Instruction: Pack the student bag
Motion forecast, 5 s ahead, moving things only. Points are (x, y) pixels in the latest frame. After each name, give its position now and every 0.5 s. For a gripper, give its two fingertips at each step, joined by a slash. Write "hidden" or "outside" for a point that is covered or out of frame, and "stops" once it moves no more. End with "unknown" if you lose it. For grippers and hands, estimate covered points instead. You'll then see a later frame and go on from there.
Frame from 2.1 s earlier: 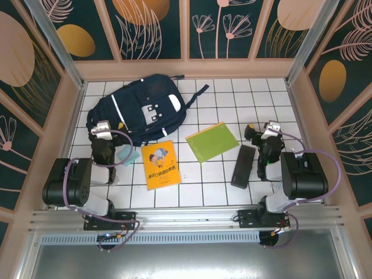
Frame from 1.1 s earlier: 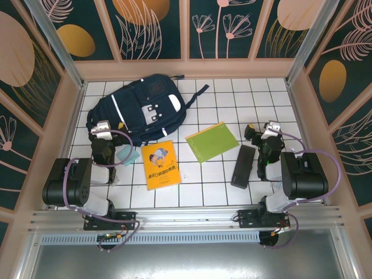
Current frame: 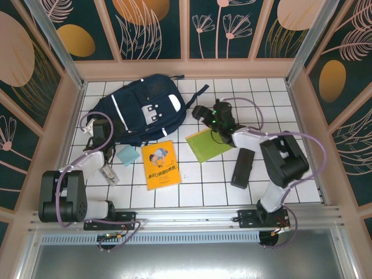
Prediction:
navy backpack: (139, 110) (140, 110) (151, 107) (170, 105) (177, 108) (181, 106) (183, 105) (184, 101) (183, 96) (180, 95) (180, 95)
left gripper: (120, 121)/(120, 133) (124, 127)/(123, 135) (131, 128)/(130, 130) (141, 122)/(140, 124) (149, 118)/(148, 120) (151, 115)/(150, 123) (153, 107)/(152, 119) (158, 101)/(156, 113) (173, 106)/(171, 115) (180, 120)/(179, 125) (183, 118)/(181, 120)
right gripper: (194, 109)/(194, 113) (177, 110)/(180, 116) (190, 107)/(192, 110) (208, 106)/(210, 109) (216, 112)/(217, 115) (213, 108)/(219, 121) (206, 115)/(212, 128) (207, 114)/(209, 118) (203, 102)/(205, 106) (201, 96)/(204, 100) (201, 95)/(203, 99)

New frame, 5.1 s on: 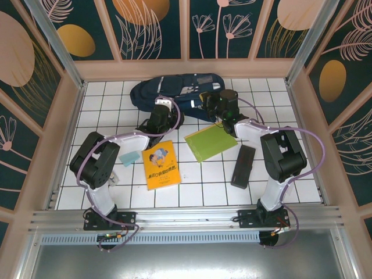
navy backpack: (180, 95) (181, 95) (185, 94) (190, 96) (195, 101) (197, 101) (197, 101) (199, 102) (203, 103) (205, 103) (206, 104)
left gripper: (183, 116)/(181, 119) (177, 115)/(175, 117) (173, 115)/(171, 118) (173, 123)/(171, 126) (190, 126)/(189, 129) (192, 127)/(191, 130) (191, 128)/(190, 131) (179, 126)/(178, 128) (181, 129)/(179, 131) (186, 132)/(184, 134) (184, 133)/(183, 135)
right gripper: (201, 95)/(203, 99) (203, 97)/(205, 101) (210, 97)/(212, 101) (215, 98)/(218, 104) (221, 98)/(227, 117) (202, 117)/(210, 134) (199, 121)/(203, 130) (201, 122)/(204, 126) (208, 119)/(210, 122) (211, 119)/(213, 122) (210, 122)/(212, 125)

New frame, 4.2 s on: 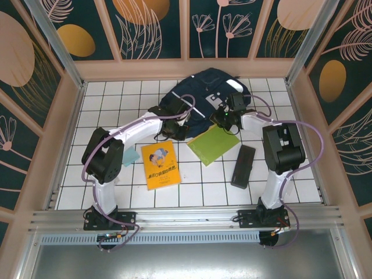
navy backpack: (205, 102) (206, 104) (207, 105) (208, 106) (200, 105) (191, 103) (185, 103) (181, 105) stops
left gripper: (187, 131)/(185, 134) (185, 132)/(183, 134) (184, 133)/(182, 135) (183, 134)/(181, 136) (193, 130)/(191, 133) (203, 127)/(201, 130) (207, 127)/(206, 130) (195, 134)/(193, 137) (175, 134)/(173, 136) (167, 133)/(165, 135) (159, 131)/(158, 134)
right gripper: (211, 117)/(213, 120) (211, 120)/(213, 123) (210, 123)/(212, 127) (210, 126)/(212, 130) (212, 117)/(217, 126) (214, 107)/(222, 122) (213, 110)/(222, 125) (209, 122)/(211, 125) (209, 121)/(211, 125) (211, 118)/(213, 121) (213, 115)/(215, 118)

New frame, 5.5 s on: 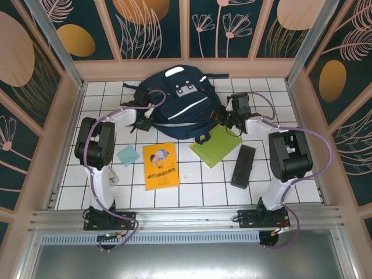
orange illustrated book: (161, 166) (161, 166) (161, 166) (161, 166) (161, 166) (161, 165) (161, 165) (161, 166) (161, 165) (161, 162) (166, 151)
left gripper: (149, 124)/(147, 126) (138, 117)/(135, 119) (144, 130)/(144, 134) (151, 146)/(150, 150) (155, 161)/(153, 165) (155, 161)/(153, 165) (155, 161)/(153, 165) (153, 161)/(152, 165) (153, 161)/(152, 165) (153, 157)/(152, 161) (152, 136)/(151, 144)
right gripper: (212, 114)/(214, 117) (210, 107)/(216, 117) (193, 120)/(196, 128) (179, 137)/(182, 144) (169, 152)/(173, 157) (166, 149)/(170, 155) (166, 150)/(170, 156) (167, 152)/(171, 158) (166, 153)/(169, 157) (165, 150)/(167, 154) (171, 139)/(173, 142)

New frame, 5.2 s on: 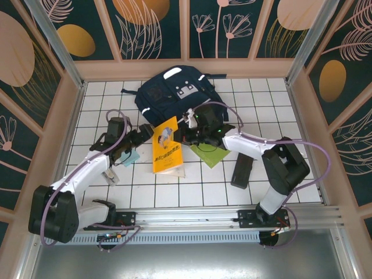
orange illustrated book: (167, 147) (166, 127) (166, 124) (159, 114) (160, 104) (163, 105) (185, 105) (221, 103) (244, 105) (245, 111) (246, 111)
left gripper: (151, 128)/(151, 137) (154, 119)/(155, 128) (154, 121)/(154, 123) (148, 111)/(149, 114) (150, 102)/(150, 105) (153, 103)/(154, 105) (166, 107)/(166, 110) (188, 110)/(185, 115) (203, 114)/(199, 120) (206, 119)/(203, 124) (202, 112)/(200, 115)
right gripper: (174, 135)/(175, 138) (177, 118)/(178, 121) (179, 116)/(180, 119) (179, 111)/(187, 124) (172, 114)/(176, 129) (171, 114)/(172, 122) (191, 112)/(192, 115) (222, 110)/(223, 113) (241, 113)/(242, 115) (242, 119)/(244, 121) (243, 118)/(244, 121)

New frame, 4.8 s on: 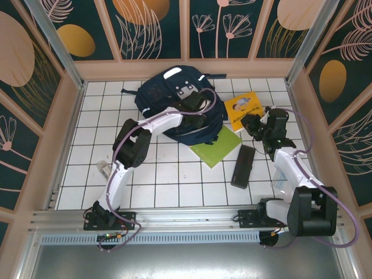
navy backpack: (181, 104) (181, 105) (180, 105) (178, 105) (175, 105) (169, 106) (164, 106) (160, 106) stops
orange illustrated book: (245, 111) (246, 110) (212, 113) (187, 100) (181, 101) (174, 102) hidden hidden hidden hidden hidden
green notebook: (215, 146) (215, 146) (215, 146) (215, 146) (215, 146) (215, 146) (212, 148) (207, 152) (205, 154) stops
left gripper: (205, 120)/(203, 123) (197, 99)/(196, 102) (191, 86)/(190, 89) (190, 86)/(189, 89) (182, 89)/(181, 92) (174, 97)/(173, 100) (178, 116)/(176, 120) (181, 133)/(178, 138) (188, 143)/(186, 147) (194, 152)/(193, 155) (194, 152)/(193, 155)
right gripper: (242, 119)/(244, 121) (244, 118)/(245, 120) (214, 119)/(216, 121) (189, 105)/(191, 110) (192, 103)/(196, 113) (212, 105)/(213, 109) (208, 118)/(209, 122) (199, 130)/(201, 134) (206, 129)/(207, 133) (217, 150)/(218, 154) (214, 149)/(216, 153)

